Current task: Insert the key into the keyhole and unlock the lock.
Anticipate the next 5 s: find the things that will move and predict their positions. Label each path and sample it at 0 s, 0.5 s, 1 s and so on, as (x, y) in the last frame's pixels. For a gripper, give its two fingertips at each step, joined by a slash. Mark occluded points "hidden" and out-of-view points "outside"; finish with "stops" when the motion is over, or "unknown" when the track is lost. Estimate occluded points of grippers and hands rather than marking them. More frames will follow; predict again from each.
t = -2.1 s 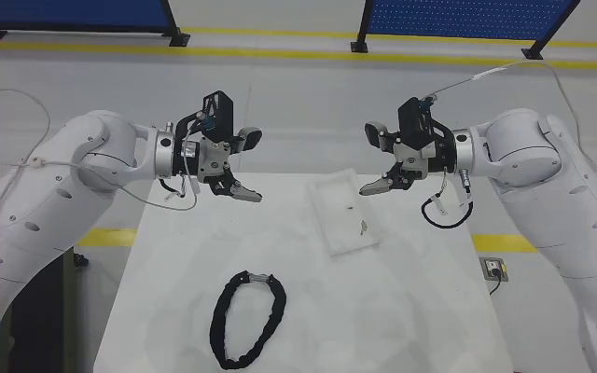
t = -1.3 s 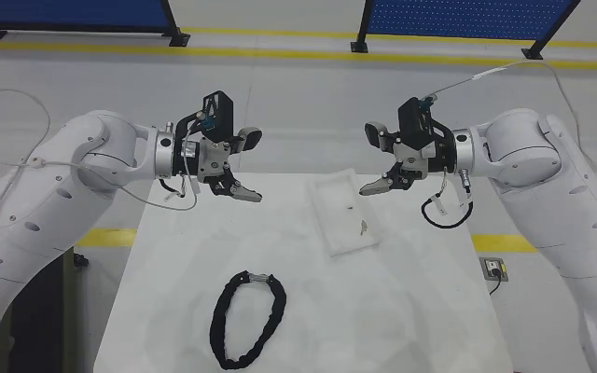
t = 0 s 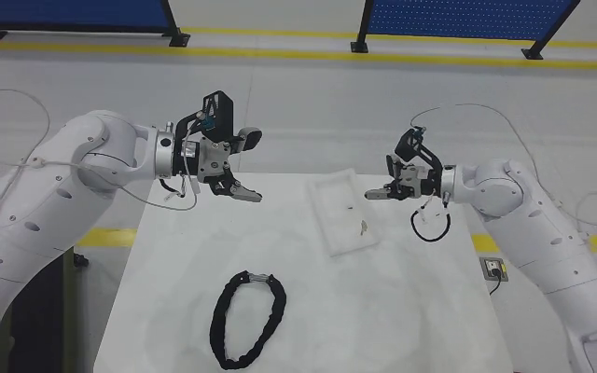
small silver key: (364, 228) (364, 228) (364, 228) (364, 228) hidden hidden hidden hidden hidden (340, 233) (349, 223)
right gripper: (365, 195)/(387, 157) (350, 217)/(382, 186) (343, 225)/(380, 201) (339, 230)/(375, 205) (337, 234)/(368, 210) (345, 231)/(366, 214) (354, 230)/(369, 218) (359, 230)/(368, 221) (358, 230)/(363, 225) (341, 233)/(343, 226) (351, 222)/(353, 215)

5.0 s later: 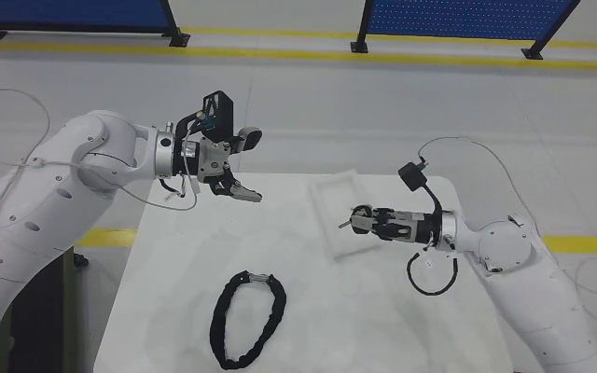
small silver key: (349, 223) (370, 213) (370, 213) (370, 213) (370, 213) (370, 213) (370, 213) (370, 213) (370, 213) (362, 226) (372, 263)
black chain lock: (246, 318) (246, 318) (246, 318) (246, 318) (246, 318) (246, 318) (246, 318) (246, 318) (252, 316) (293, 299) (326, 285)
left gripper: (262, 198)/(261, 132) (262, 198)/(261, 132) (261, 230)/(262, 173) (253, 251)/(255, 195) (244, 272)/(248, 218) (239, 290)/(244, 240) (248, 294)/(254, 254) (257, 298)/(264, 268) (271, 281)/(273, 271) (306, 282)/(308, 273) (326, 287)/(326, 275)
right gripper: (351, 222)/(353, 215) (372, 212)/(375, 207) (372, 212)/(375, 207) (372, 212)/(375, 207) (372, 212)/(375, 207) (372, 212)/(375, 207) (372, 212)/(375, 207) (372, 212)/(375, 207) (372, 212)/(375, 207) (364, 224)/(367, 218) (374, 261)/(378, 255)

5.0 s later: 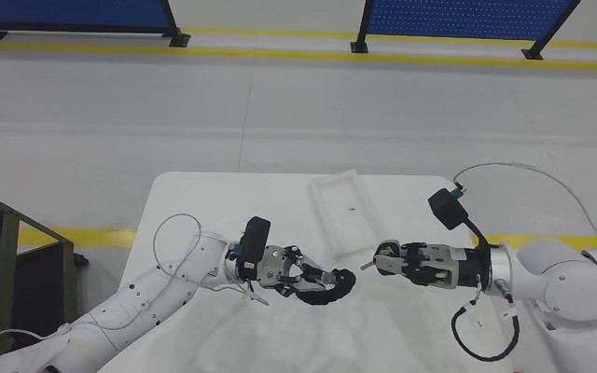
small silver key: (372, 263) (375, 265) (374, 264) (379, 246) (384, 221) (385, 228) (386, 233) (385, 233) (386, 231) (386, 230) (388, 226)
black chain lock: (326, 285) (327, 285) (333, 279) (344, 267) (353, 258) (353, 249) (360, 249) (363, 246) stops
left gripper: (326, 287)/(326, 275) (327, 288)/(328, 275) (330, 279)/(331, 266) (342, 269)/(343, 257) (354, 261)/(354, 248) (357, 251)/(355, 239) (370, 250)/(367, 238) (375, 246)/(372, 235) (375, 243)/(373, 232) stops
right gripper: (374, 261)/(378, 255) (377, 263)/(381, 256) (376, 262)/(379, 256) (380, 244)/(384, 239) (384, 220)/(389, 215) (385, 228)/(389, 222) (386, 232)/(390, 226) (384, 232)/(388, 226) (384, 230)/(388, 225) (384, 229)/(388, 224) (388, 226)/(391, 220)

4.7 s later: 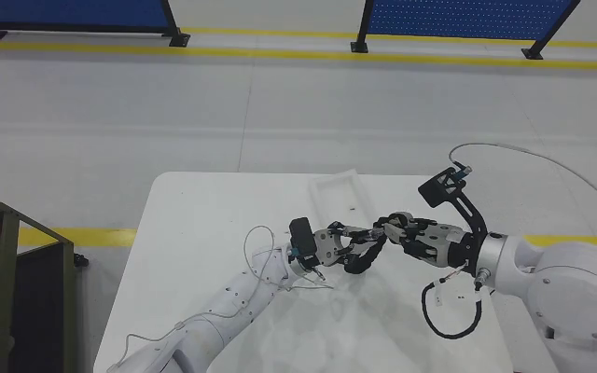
small silver key: (386, 230) (390, 224) (398, 228) (401, 231) (400, 231) (405, 225) (407, 223) (403, 227) stops
black chain lock: (368, 246) (366, 242) (371, 245) (375, 246) (376, 246) (378, 247) (379, 247) (379, 245) stops
left gripper: (375, 242)/(372, 231) (375, 239)/(372, 228) (382, 241)/(379, 231) (386, 242)/(383, 232) (387, 242)/(384, 231) (389, 244)/(387, 233) (392, 244)/(390, 233) (393, 243)/(390, 231) stops
right gripper: (384, 229)/(388, 224) (390, 224)/(394, 218) (399, 228)/(402, 223) (400, 231)/(403, 225) (399, 231)/(402, 226) (404, 225)/(407, 219) (406, 223)/(408, 217) (402, 228)/(404, 222) stops

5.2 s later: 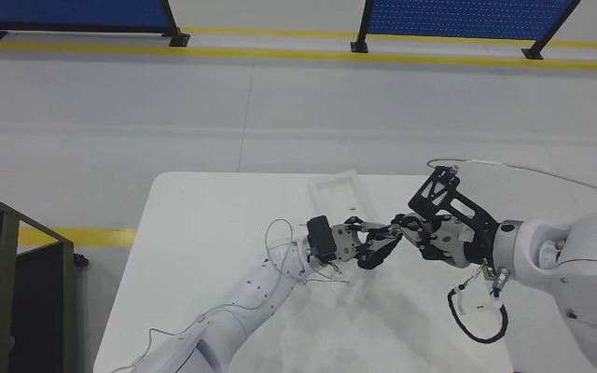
right gripper: (399, 229)/(401, 224) (398, 230)/(400, 225) (397, 231)/(399, 225) (395, 232)/(397, 225) (394, 232)/(396, 226) (402, 239)/(408, 209) (410, 246)/(420, 192) (417, 252)/(429, 178) (409, 263)/(419, 192) (404, 267)/(412, 203) (404, 267)/(408, 206)

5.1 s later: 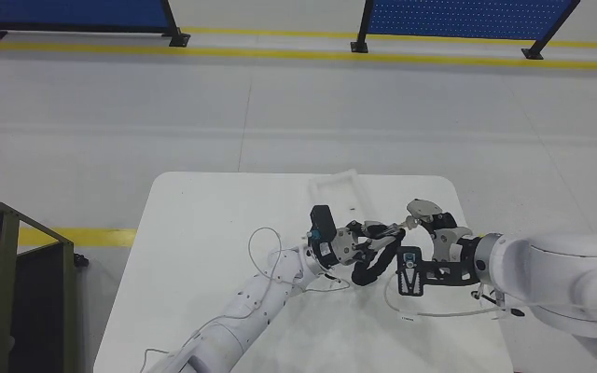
small silver key: (408, 224) (407, 222) (407, 223) (405, 228) (401, 236) (398, 244) (396, 247) (401, 255) (403, 257) (396, 265) (388, 274)
black chain lock: (377, 253) (379, 252) (380, 249) (378, 251) (370, 257) (362, 264) (359, 266) (362, 269) (363, 269) (365, 272) (368, 275)
left gripper: (395, 238)/(391, 228) (395, 235)/(392, 225) (398, 236)/(395, 226) (396, 242)/(393, 232) (391, 250)/(389, 239) (386, 257)/(385, 247) (382, 258)/(382, 249) (388, 265)/(387, 255) (389, 265)/(388, 255) (383, 272)/(382, 262) (377, 279)/(375, 269)
right gripper: (404, 268)/(408, 206) (405, 268)/(406, 207) (404, 268)/(405, 209) (408, 269)/(403, 206) (410, 270)/(396, 212) (411, 270)/(388, 221) (403, 257)/(392, 242) (400, 256)/(398, 250) (403, 260)/(401, 256) (406, 275)/(403, 246) (410, 291)/(405, 235)

